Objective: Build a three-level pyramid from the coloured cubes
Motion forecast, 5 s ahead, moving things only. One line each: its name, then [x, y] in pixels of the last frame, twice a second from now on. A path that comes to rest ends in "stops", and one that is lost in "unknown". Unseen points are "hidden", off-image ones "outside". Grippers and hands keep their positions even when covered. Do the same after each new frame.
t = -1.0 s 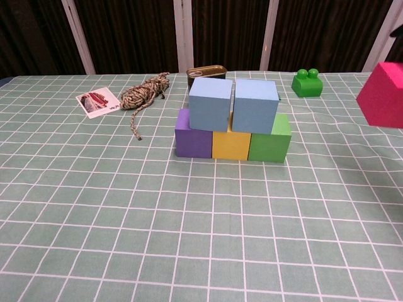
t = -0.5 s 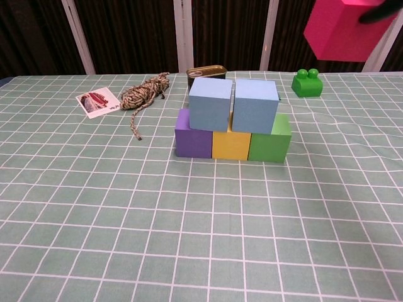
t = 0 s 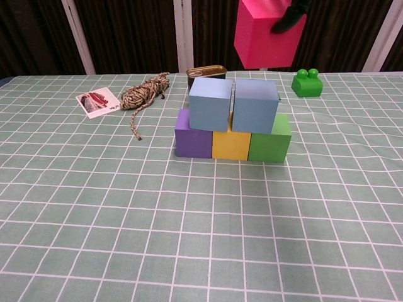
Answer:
red cube: [269, 31] [258, 33] [245, 48] [234, 60] [232, 60] [232, 62] [232, 60] [233, 56] [235, 58] [238, 60] [237, 62]
robot's right hand: [275, 7] [262, 9] [252, 27] [241, 40] [238, 40] [238, 41] [235, 35] [240, 35] [242, 38] [244, 41] [244, 42]

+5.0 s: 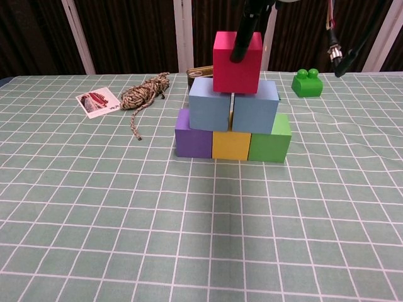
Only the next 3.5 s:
robot's right hand: [244, 42] [241, 45] [243, 46] [244, 47] [244, 50] [239, 40] [240, 33] outside

